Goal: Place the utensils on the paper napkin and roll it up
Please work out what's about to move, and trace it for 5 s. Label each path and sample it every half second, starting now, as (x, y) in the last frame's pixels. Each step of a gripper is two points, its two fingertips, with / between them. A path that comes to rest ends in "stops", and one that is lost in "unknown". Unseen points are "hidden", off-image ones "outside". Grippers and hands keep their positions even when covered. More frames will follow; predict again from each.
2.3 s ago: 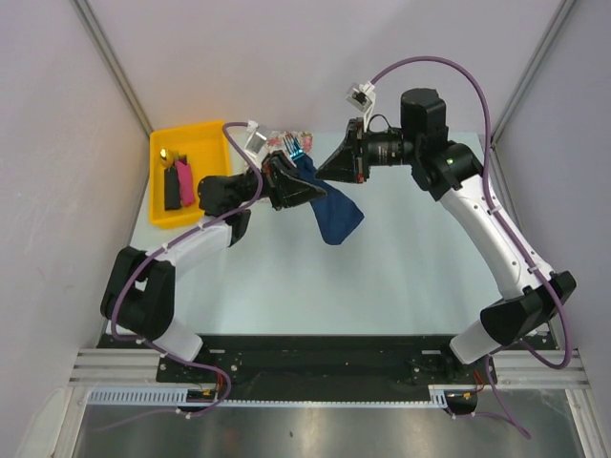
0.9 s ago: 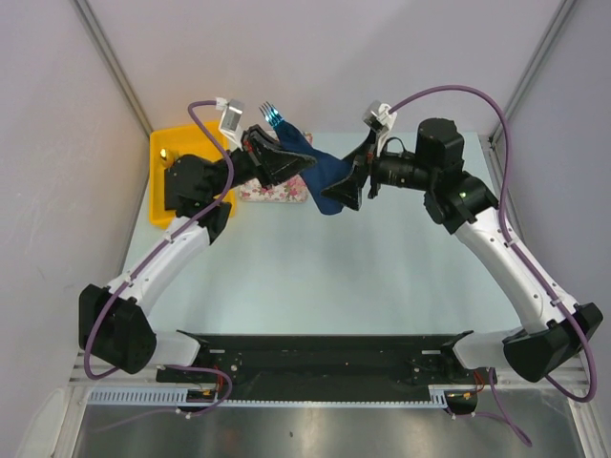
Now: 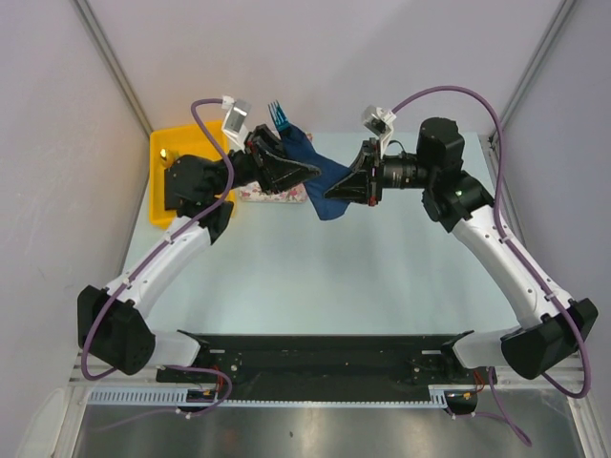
robot's left gripper: (321, 162)/(321, 168) (325, 159)/(324, 170) (324, 160)/(324, 162) (320, 158)/(320, 159) (319, 159)/(319, 159) (319, 160)/(319, 160) (324, 166)/(324, 167) (324, 159)/(324, 159) (320, 153)/(320, 153) stops
robot's right gripper: (325, 192)/(325, 192) (320, 186)/(320, 186) (319, 189)/(319, 189) (327, 194)/(330, 181) (345, 183)/(347, 178) (344, 174)/(344, 174) (312, 184)/(312, 184) (324, 174)/(326, 170) (347, 155)/(357, 140) (314, 185)/(326, 166) (311, 189)/(324, 168)

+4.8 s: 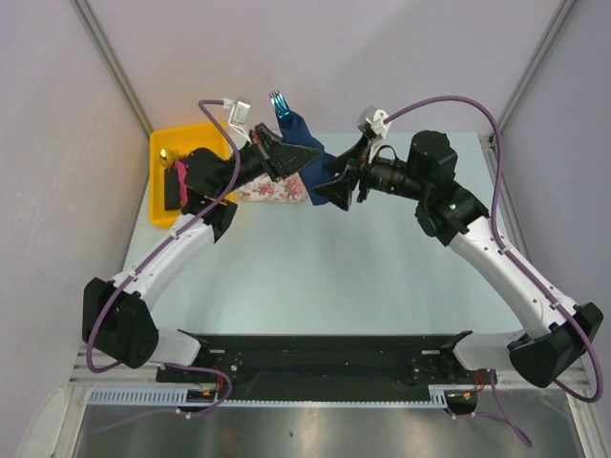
blue napkin roll with utensils: (308, 156) (309, 159) (309, 161) (308, 161) (309, 154) (312, 138) (305, 142) (304, 142) (301, 140) (301, 137) (300, 133)
robot's left gripper: (320, 149)/(320, 149) (325, 157)/(325, 158) (327, 163)/(327, 163) (328, 167)/(327, 167) (312, 153)/(314, 161) (303, 145)/(304, 160) (312, 149)/(311, 159) (313, 153)/(313, 154) (311, 151)/(311, 151) (309, 146)/(309, 146) (309, 142)/(309, 142)
robot's right gripper: (312, 188)/(324, 167) (311, 189)/(322, 169) (311, 191)/(314, 182) (309, 191)/(310, 188) (312, 177)/(313, 175) (312, 163)/(312, 162) (304, 169)/(304, 167) (303, 169)/(304, 168) (307, 167)/(309, 161) (313, 165)/(321, 148) (291, 172)/(292, 166)

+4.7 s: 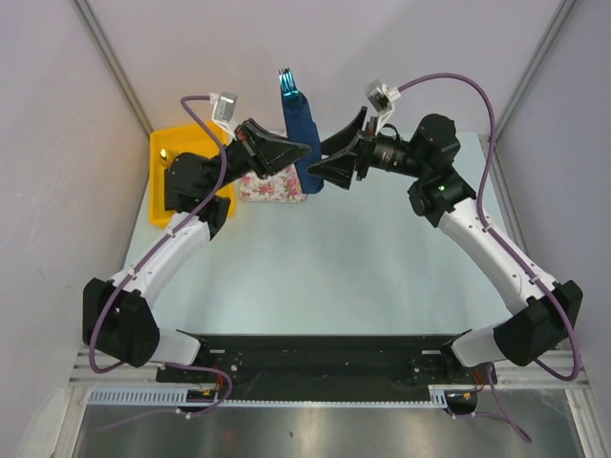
blue napkin roll with utensils: (302, 135) (299, 131) (298, 129) (295, 130) (294, 132) (269, 126) (224, 136) (205, 156) (214, 175) (220, 178) (220, 179)
robot's left gripper: (310, 145)/(310, 145) (308, 141)/(308, 141) (299, 135)/(302, 145) (306, 137)/(303, 147) (304, 142)/(304, 142) (280, 139)/(280, 139) (223, 138)/(223, 138) (208, 161)/(208, 161) (218, 180)/(218, 180) (225, 184)/(225, 184) (223, 186)/(227, 182)
robot's right gripper: (307, 168)/(313, 149) (290, 171)/(290, 171) (289, 170)/(289, 169) (285, 172)/(285, 171) (286, 169)/(286, 169) (291, 175)/(302, 156) (305, 175)/(319, 158) (304, 177)/(319, 163) (304, 175)/(320, 163) stops

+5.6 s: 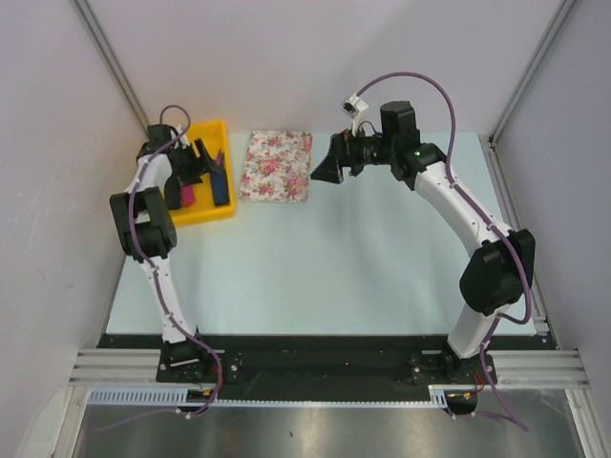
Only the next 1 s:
robot's left gripper: (203, 181)/(220, 171) (188, 108)/(218, 107) (276, 167)/(303, 177)
robot's right gripper: (312, 175)/(328, 164) (352, 153)/(373, 148) (390, 188)/(413, 187)

